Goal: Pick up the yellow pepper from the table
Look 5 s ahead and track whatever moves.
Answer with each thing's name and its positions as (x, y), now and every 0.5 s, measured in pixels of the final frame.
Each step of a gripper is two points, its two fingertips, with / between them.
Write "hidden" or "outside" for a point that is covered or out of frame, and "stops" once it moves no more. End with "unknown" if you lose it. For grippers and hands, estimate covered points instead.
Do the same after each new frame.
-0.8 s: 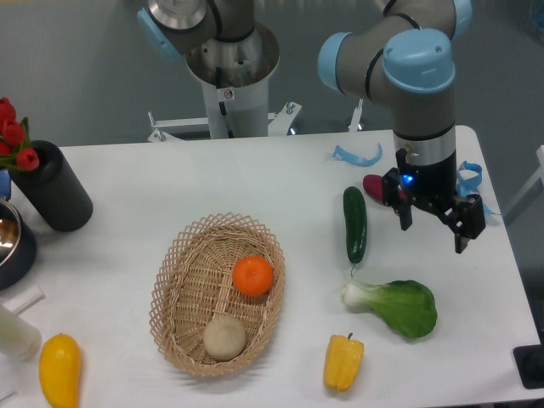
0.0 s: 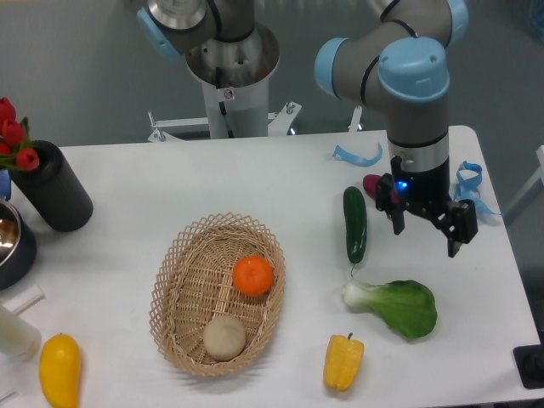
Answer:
yellow bell pepper: (343, 362) (343, 362) (343, 362) (343, 362) (343, 362) (343, 362) (343, 362) (341, 362) (343, 360) (336, 359) (315, 360)
gripper: (453, 252)/(402, 233) (433, 280)/(379, 264) (408, 316)/(356, 303) (384, 343)/(335, 327) (368, 347)/(320, 330) (363, 352)/(316, 334) (364, 355)/(318, 337) (364, 357)/(322, 340) (354, 354)/(337, 347) (360, 350)/(343, 346) (318, 341)/(298, 337)

